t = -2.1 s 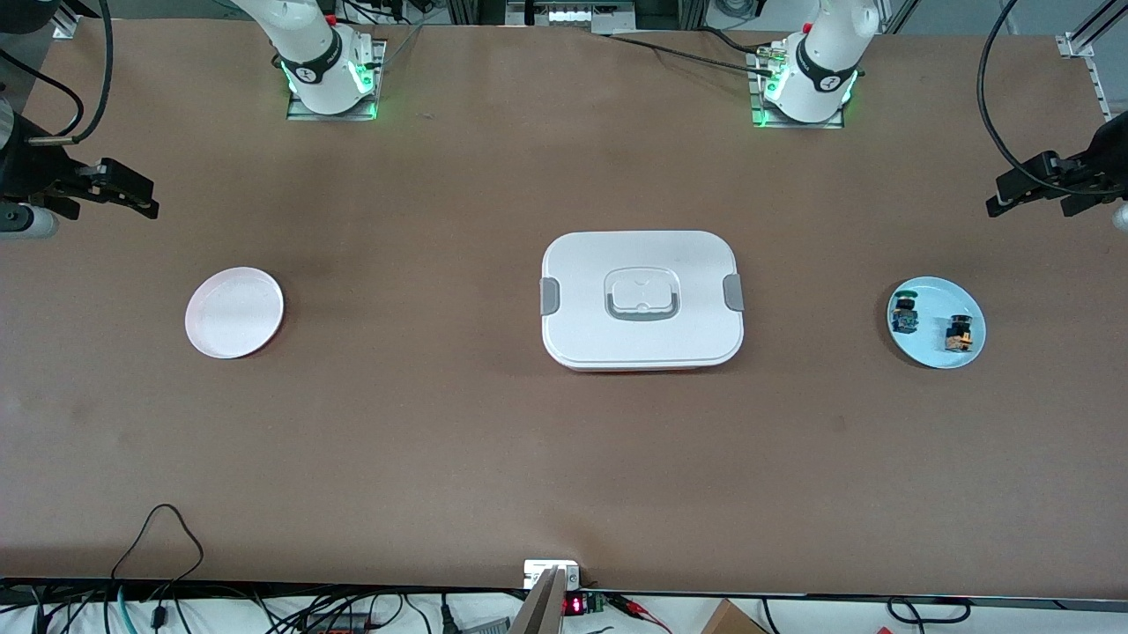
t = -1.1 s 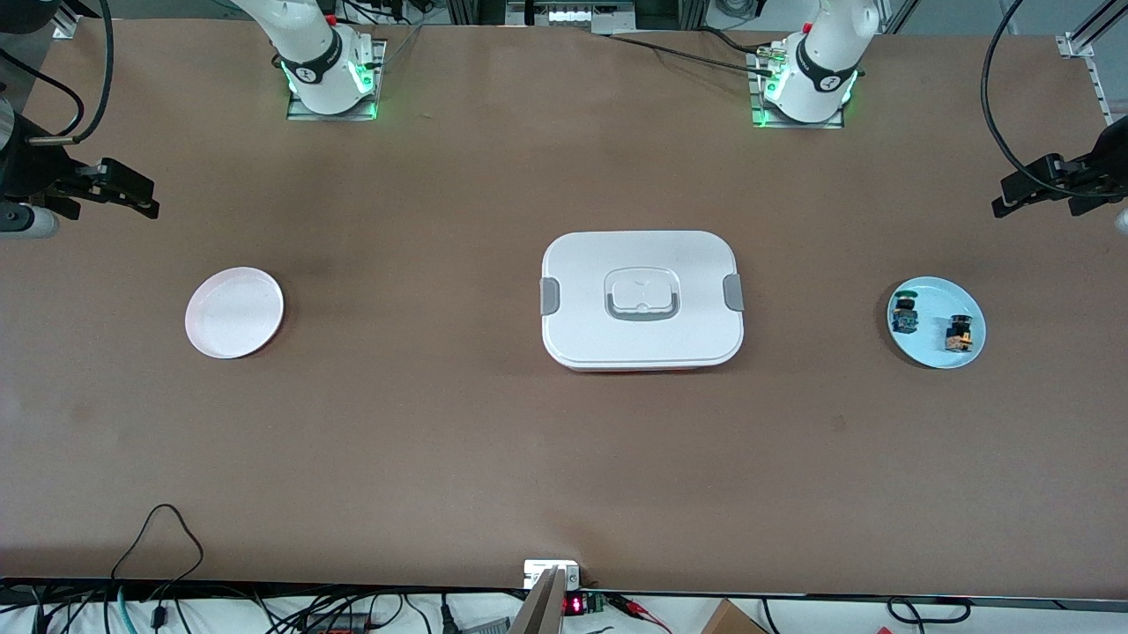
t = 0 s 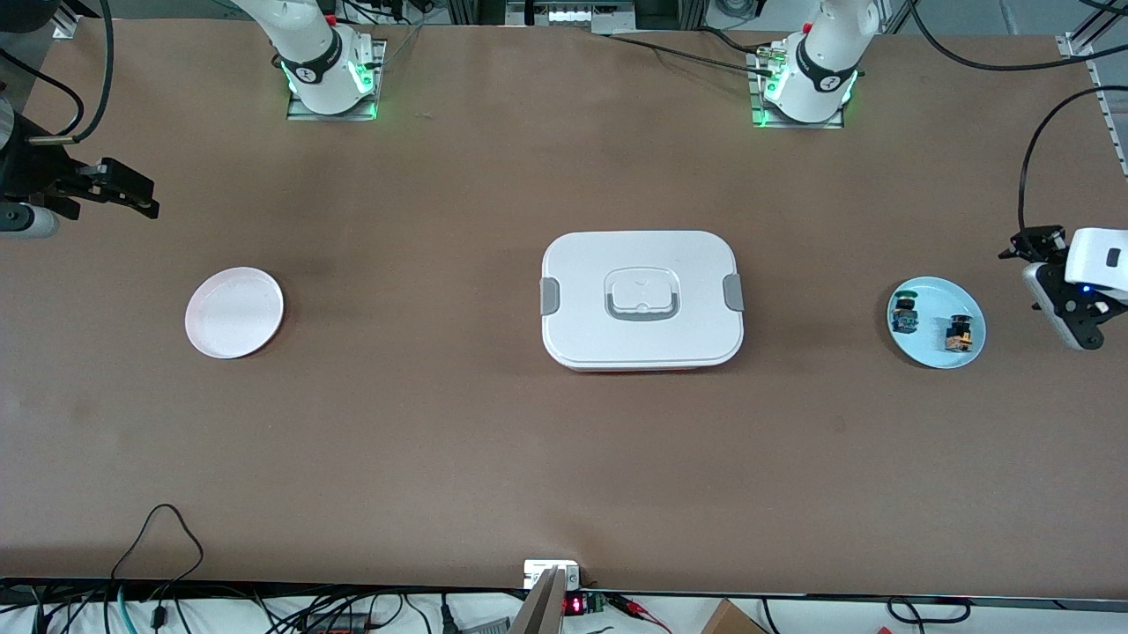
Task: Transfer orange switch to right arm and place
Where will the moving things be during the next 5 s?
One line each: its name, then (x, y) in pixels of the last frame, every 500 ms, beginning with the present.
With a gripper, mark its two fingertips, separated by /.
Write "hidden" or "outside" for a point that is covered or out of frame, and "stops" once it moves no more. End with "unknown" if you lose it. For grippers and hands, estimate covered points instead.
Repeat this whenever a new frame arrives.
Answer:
orange switch: (959, 333) (959, 333) (959, 333) (959, 333) (959, 333) (959, 333) (959, 333) (960, 334) (958, 335) (911, 325) (782, 313)
robot's left gripper: (1005, 258)/(1035, 305) (998, 294)/(1008, 343) (975, 302)/(973, 345) (973, 307)/(970, 349) (971, 308)/(970, 351) (966, 310)/(965, 353) (961, 313)/(961, 355) (966, 322)/(967, 354) (963, 322)/(964, 355) (927, 311)/(925, 347) (785, 292)/(776, 333)
robot's right gripper: (80, 212)/(152, 212) (83, 213)/(156, 212) (83, 213)/(155, 212) (83, 213)/(155, 212) (80, 213)/(153, 212) (81, 213)/(153, 212) (77, 212)/(149, 212) (76, 212)/(149, 212) (77, 212)/(149, 212) (86, 217)/(157, 217) (113, 221)/(178, 219)

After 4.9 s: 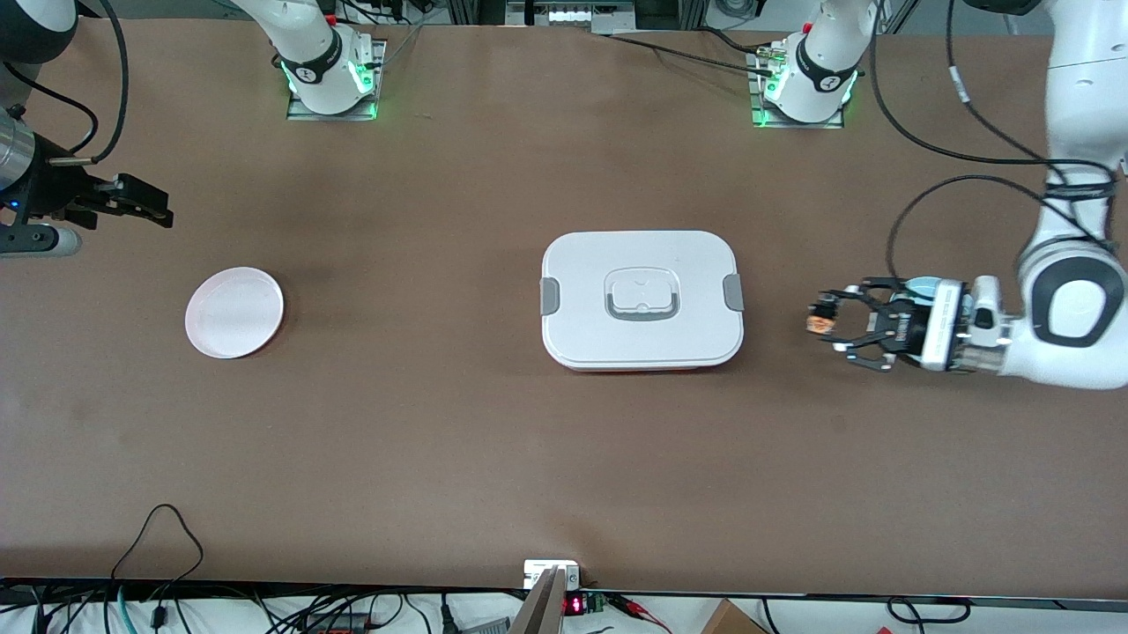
orange switch: (823, 315) (644, 305) (520, 274) (411, 236) (410, 241) (411, 243) (411, 243) (411, 243) (411, 243) (406, 243) (392, 243)
robot's left gripper: (827, 295)/(819, 335) (647, 279)/(637, 326) (492, 266)/(493, 317) (404, 214)/(414, 266) (408, 221)/(420, 273) (408, 221)/(419, 273) (408, 221)/(419, 272) (408, 221)/(419, 272) (407, 220)/(418, 271) (406, 219)/(418, 271) (416, 217)/(432, 286)
robot's right gripper: (98, 222)/(167, 221) (195, 213)/(243, 203) (283, 214)/(310, 200) (355, 235)/(359, 229) (365, 240)/(358, 244) (396, 238)/(390, 244) (414, 232)/(411, 237) (420, 239)/(417, 246) stops

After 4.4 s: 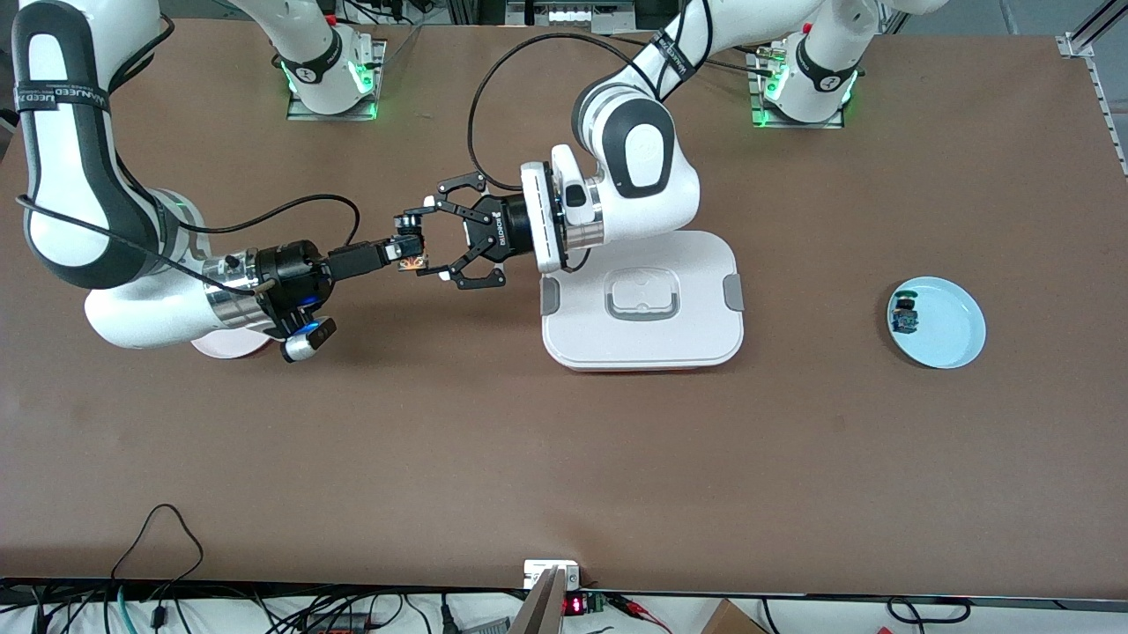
orange switch: (411, 243) (396, 243) (381, 243) (362, 244) (329, 246) (303, 248) hidden hidden hidden hidden hidden
robot's left gripper: (406, 219)/(418, 271) (415, 216)/(431, 285) (445, 252)/(466, 322) (620, 347)/(636, 421) (774, 409)/(791, 477) (959, 418)/(991, 480) (1076, 386)/(1123, 448) (1039, 330)/(1102, 391) (954, 240)/(1024, 273) (991, 240)/(1059, 243) (941, 241)/(1005, 227)
robot's right gripper: (423, 241)/(421, 244) (424, 241)/(422, 244) (418, 246)/(416, 249) (367, 243)/(367, 246) (346, 245)/(351, 247) (282, 252)/(297, 249) (237, 266)/(254, 259) (212, 294)/(227, 280) (208, 309)/(218, 293) (223, 302)/(229, 286) (219, 306)/(224, 290)

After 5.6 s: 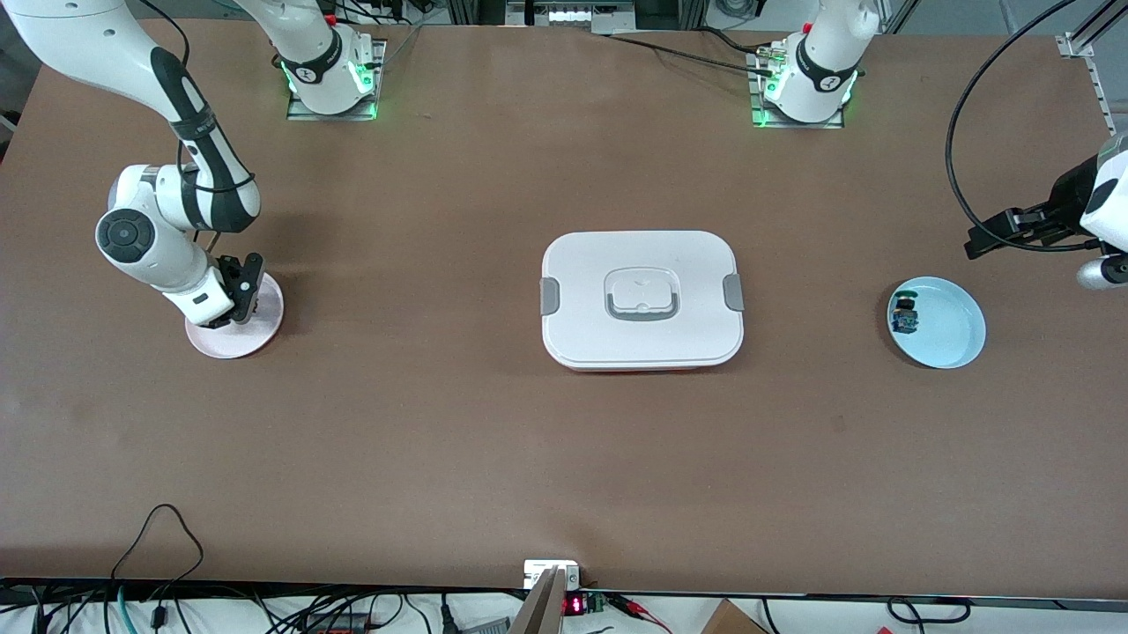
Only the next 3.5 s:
robot's left gripper: (969, 251)/(1038, 239) (995, 253)/(1065, 239) (1001, 258)/(1076, 246) stops
robot's right gripper: (234, 313)/(239, 298) (208, 327)/(227, 285) (196, 305)/(238, 270) (199, 262)/(251, 252) (122, 240)/(190, 239) (82, 255)/(151, 259) (91, 233)/(159, 236) (96, 230)/(165, 233)

